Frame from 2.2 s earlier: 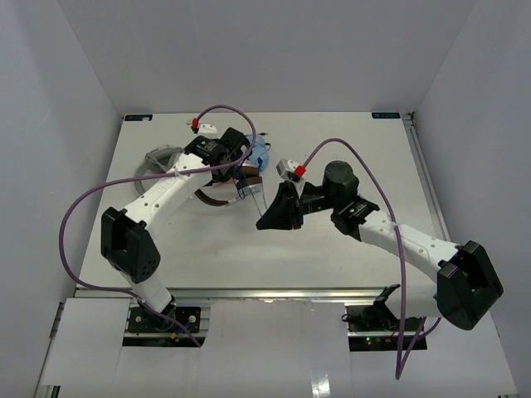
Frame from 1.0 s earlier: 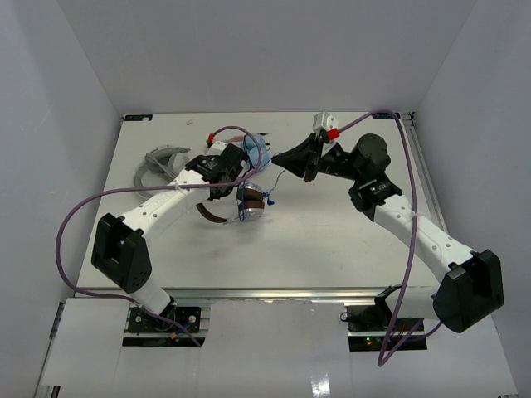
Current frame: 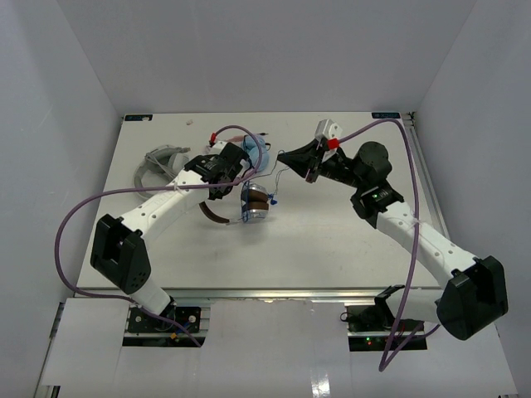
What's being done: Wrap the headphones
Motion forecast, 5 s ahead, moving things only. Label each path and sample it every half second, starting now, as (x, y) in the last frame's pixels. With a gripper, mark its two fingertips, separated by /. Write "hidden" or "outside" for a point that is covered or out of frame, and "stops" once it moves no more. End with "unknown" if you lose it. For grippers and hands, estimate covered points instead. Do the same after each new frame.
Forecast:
brown and silver headphones: (236, 201) (247, 210) (248, 215) (243, 205) (238, 178) (243, 159) (237, 152) (236, 160) (236, 155) (232, 156) (228, 160)
thin blue cable with earbuds: (261, 192) (271, 197) (272, 189) (270, 187) (269, 197) (270, 197) (268, 191) (261, 179) (249, 185) (247, 188) (251, 190)
robot's left gripper: (199, 192)/(199, 192) (212, 196)/(212, 196) (213, 201)/(213, 201) (205, 194)/(205, 194) (201, 179)/(201, 179) (204, 167)/(204, 167) (195, 159)/(195, 159) (199, 172)/(199, 172) (203, 170)/(203, 170) (188, 168)/(188, 168) (195, 177)/(195, 177)
robot's right gripper: (278, 155)/(278, 155) (274, 141)/(274, 141) (285, 123)/(285, 123) (283, 130)/(283, 130) (279, 188)/(279, 188) (271, 223)/(271, 223) (269, 227)/(269, 227) (260, 188)/(260, 188) (238, 195)/(238, 195) (270, 223)/(270, 223) (267, 211)/(267, 211)

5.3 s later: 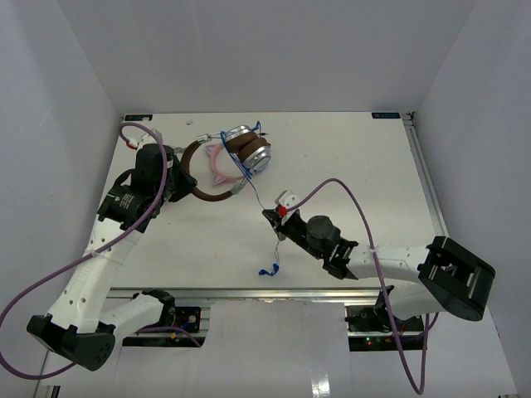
brown and silver headphones: (226, 163) (226, 166) (229, 165) (230, 162) (243, 192) (252, 209) (255, 217) (256, 220) (246, 215) (235, 194) (235, 174)
thin blue cable with earbuds: (253, 191) (253, 191) (254, 189) (253, 184) (258, 197) (267, 203) (278, 204) (280, 202) (264, 201) (252, 192) (253, 179)
robot's left gripper: (194, 181)/(194, 181) (195, 186)/(195, 186) (199, 185)/(199, 185) (200, 182)/(200, 182) (219, 197)/(219, 197) (223, 218)/(223, 218) (223, 217)/(223, 217) (227, 216)/(227, 216) (209, 207)/(209, 207) (194, 191)/(194, 191) (198, 179)/(198, 179)
robot's right gripper: (263, 210)/(263, 210) (259, 212)/(263, 207) (256, 214)/(261, 209) (267, 220)/(267, 220) (282, 205)/(282, 205) (295, 148)/(295, 148) (305, 125)/(305, 125) (299, 127)/(299, 127) (273, 148)/(273, 148) (254, 202)/(254, 202) (259, 225)/(259, 225)

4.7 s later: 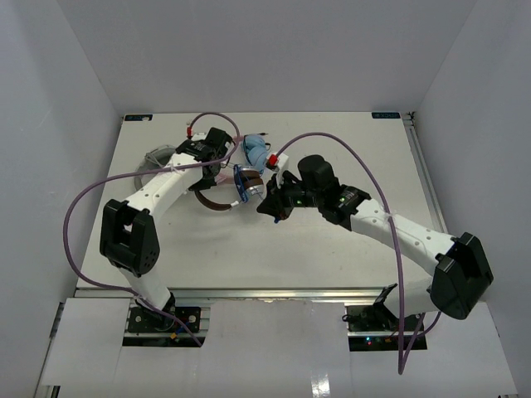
brown and silver headphones: (231, 185) (237, 168) (240, 171) (243, 178) (248, 180) (250, 178) (251, 178) (256, 183) (266, 201) (268, 214) (270, 219)
thin blue cable with earbuds: (248, 187) (255, 175) (258, 176) (258, 180) (260, 181) (261, 181) (263, 178) (267, 182) (278, 197) (278, 211) (280, 216)
robot's left gripper: (194, 189)/(194, 189) (200, 176)/(200, 176) (206, 184)/(206, 184) (213, 193)/(213, 193) (217, 194)/(217, 194) (221, 194)/(221, 194) (222, 193)/(222, 193) (228, 194)/(228, 194) (246, 218)/(246, 218) (252, 227)/(252, 227) (255, 228)/(255, 228)
robot's right gripper: (257, 210)/(257, 210) (263, 225)/(263, 225) (276, 213)/(277, 212) (277, 204)/(280, 202) (269, 212)/(274, 207) (262, 215)/(269, 206) (263, 220)/(270, 210) (271, 213)/(273, 210) (286, 197)/(289, 195) (287, 194)/(290, 191) (289, 193)/(291, 190)

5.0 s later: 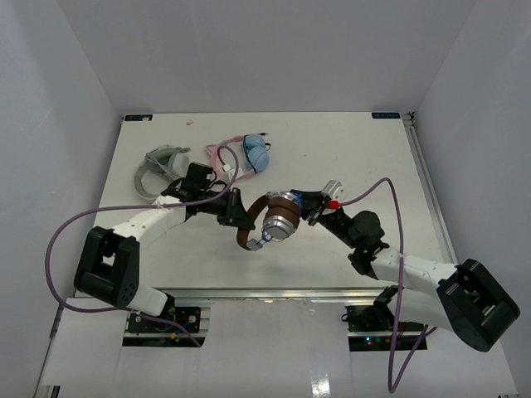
brown and silver headphones: (270, 219) (266, 213) (260, 215) (257, 214) stops
thin blue cable with earbuds: (280, 216) (279, 219) (271, 224) (267, 225) (264, 223) stops
pink and blue cat-ear headphones: (239, 157) (239, 157) (239, 157) (239, 157) (239, 157) (239, 157) (238, 153) (237, 147) (233, 138) stops
robot's left gripper: (255, 228)/(255, 228) (249, 202)/(249, 202) (248, 192)/(248, 192) (250, 181)/(250, 181) (249, 182)/(249, 182) (250, 185)/(250, 185) (247, 183)/(247, 187) (243, 177)/(247, 189) (244, 162)/(257, 183) (243, 146)/(268, 158) (228, 190)/(254, 189)
robot's right gripper: (289, 193)/(291, 190) (293, 202)/(295, 199) (288, 224)/(290, 221) (281, 225)/(283, 222) (278, 214)/(280, 212) (279, 214)/(282, 210) (278, 214)/(283, 209) (282, 207)/(290, 199) (288, 200)/(297, 192) (291, 192)/(305, 188) (295, 189)/(318, 188)

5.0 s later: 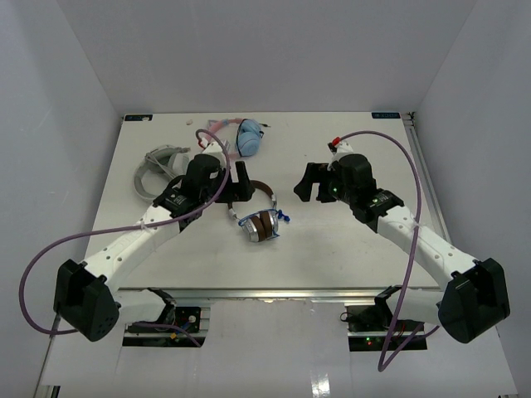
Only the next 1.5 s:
robot's left gripper: (228, 190)/(254, 189) (221, 211)/(246, 210) (220, 203)/(244, 202) (216, 202)/(241, 201)
robot's right gripper: (295, 189)/(318, 188) (296, 201)/(320, 199) stops

